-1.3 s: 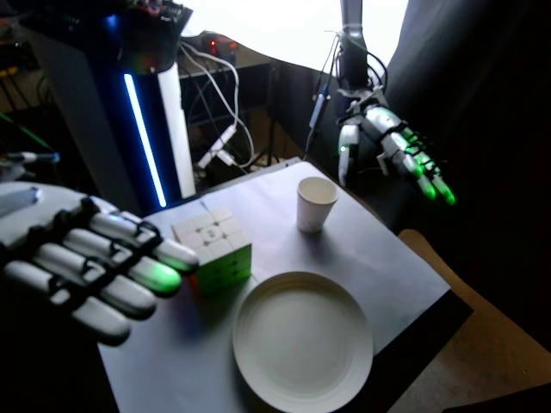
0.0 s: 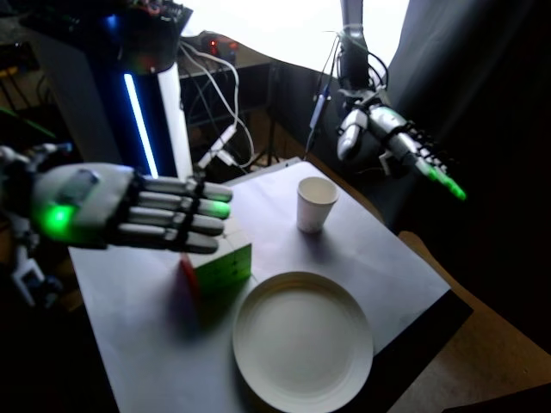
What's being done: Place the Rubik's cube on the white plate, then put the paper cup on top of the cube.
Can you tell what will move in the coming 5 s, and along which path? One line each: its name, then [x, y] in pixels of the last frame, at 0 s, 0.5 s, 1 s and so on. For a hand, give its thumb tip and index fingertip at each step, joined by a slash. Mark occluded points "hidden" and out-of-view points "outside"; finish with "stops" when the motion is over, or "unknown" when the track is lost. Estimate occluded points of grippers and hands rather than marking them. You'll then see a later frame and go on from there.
Rubik's cube: [214, 252] [214, 252] [214, 252] [215, 250] [247, 264] [291, 296] [304, 323] stops
left robot hand: [176, 200]/[231, 194] [189, 216]/[244, 218] [201, 231]/[257, 242] [200, 228]/[253, 232] [228, 236]/[283, 240] [269, 259]/[329, 276] [280, 282]/[350, 314] [270, 259]/[341, 285] [195, 241]/[258, 256] [167, 241]/[218, 261] [159, 244]/[204, 269]
right robot hand: [343, 158]/[435, 178] [344, 159]/[435, 178] [344, 160]/[436, 177] [346, 162]/[433, 175] [347, 164]/[435, 177] [349, 166]/[437, 180] [351, 168]/[439, 180] [351, 167]/[440, 179] [341, 167]/[428, 172] [313, 164]/[383, 173] [294, 169]/[348, 184]

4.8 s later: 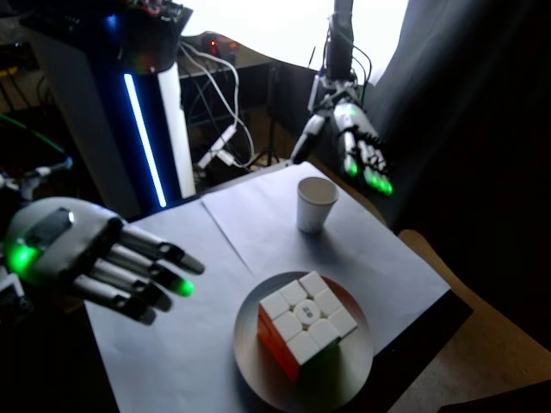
white paper cup: [316, 204] [316, 204] [316, 205] [308, 193] [319, 186] [333, 203] [338, 243] [338, 267] [335, 276] [333, 282] [333, 282]
left robot hand: [158, 244]/[203, 269] [160, 243]/[204, 268] [161, 242]/[206, 268] [163, 242]/[207, 266] [165, 242]/[209, 267] [168, 242]/[210, 268] [171, 242]/[211, 269] [171, 244]/[210, 271] [171, 245]/[210, 272] [168, 242]/[205, 268] [161, 232]/[195, 255]
right robot hand: [294, 162]/[352, 175] [295, 179]/[341, 197] [297, 196]/[331, 220] [293, 184]/[328, 197] [307, 168]/[338, 190] [325, 167]/[357, 202] [327, 210]/[361, 250] [320, 238]/[356, 289] [311, 245]/[351, 310] [310, 230]/[362, 290] [320, 185]/[394, 208]

